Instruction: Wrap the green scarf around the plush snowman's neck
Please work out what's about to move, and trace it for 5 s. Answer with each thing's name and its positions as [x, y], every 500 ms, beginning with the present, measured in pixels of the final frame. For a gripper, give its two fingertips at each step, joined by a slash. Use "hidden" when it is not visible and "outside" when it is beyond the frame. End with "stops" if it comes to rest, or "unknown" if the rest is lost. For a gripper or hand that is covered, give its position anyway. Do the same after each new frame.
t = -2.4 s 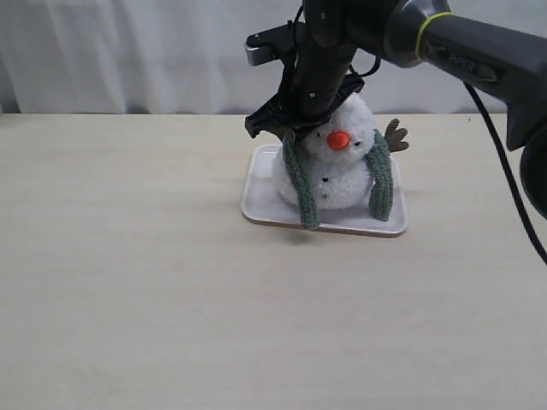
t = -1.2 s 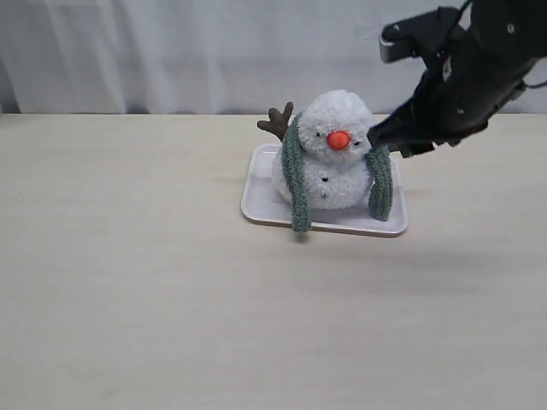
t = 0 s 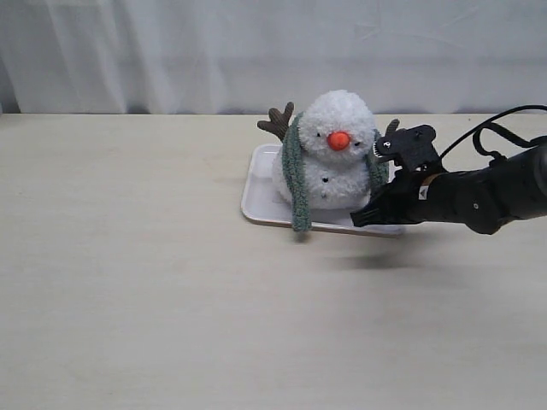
robot's right gripper: [378, 201]/[381, 200] [392, 191]/[395, 191] [364, 201]/[367, 201] [359, 209]/[362, 209] [346, 221]/[372, 220] [352, 219]/[383, 213] [373, 170]/[406, 164] [377, 207]/[408, 203] [345, 219]/[374, 213] [344, 215]/[368, 213] [356, 219]/[359, 219]

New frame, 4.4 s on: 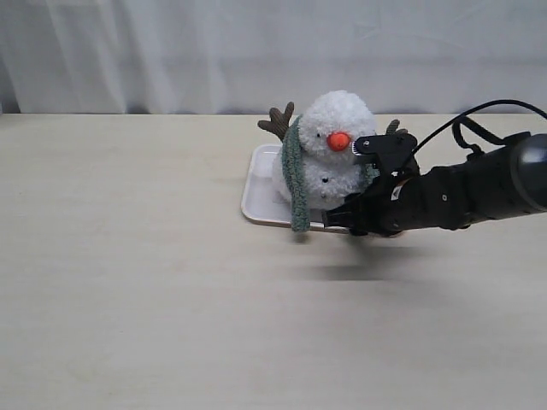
green scarf: [331, 176] [331, 178] [329, 177] [323, 180] [322, 178] [321, 176] [320, 174] [320, 175] [330, 175] [335, 183] [334, 183]
robot's right gripper: [342, 219]/[371, 215] [355, 221]/[358, 221] [352, 221]/[355, 221] [321, 212]/[323, 212] [307, 225]/[335, 224] [280, 224]/[317, 219] [280, 218]/[316, 216] [297, 219]/[300, 219] [317, 213]/[320, 212] [338, 239]/[341, 238] [326, 244]/[360, 232]

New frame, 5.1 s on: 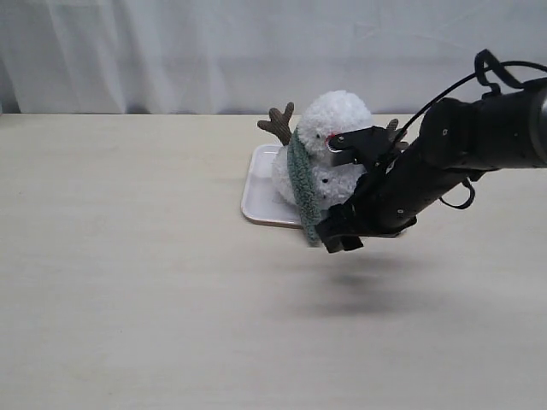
robot's right gripper: [326, 246]/[364, 232] [334, 176]/[377, 167] [368, 130]/[391, 123] [508, 76]/[512, 74] outside outside outside outside outside outside outside

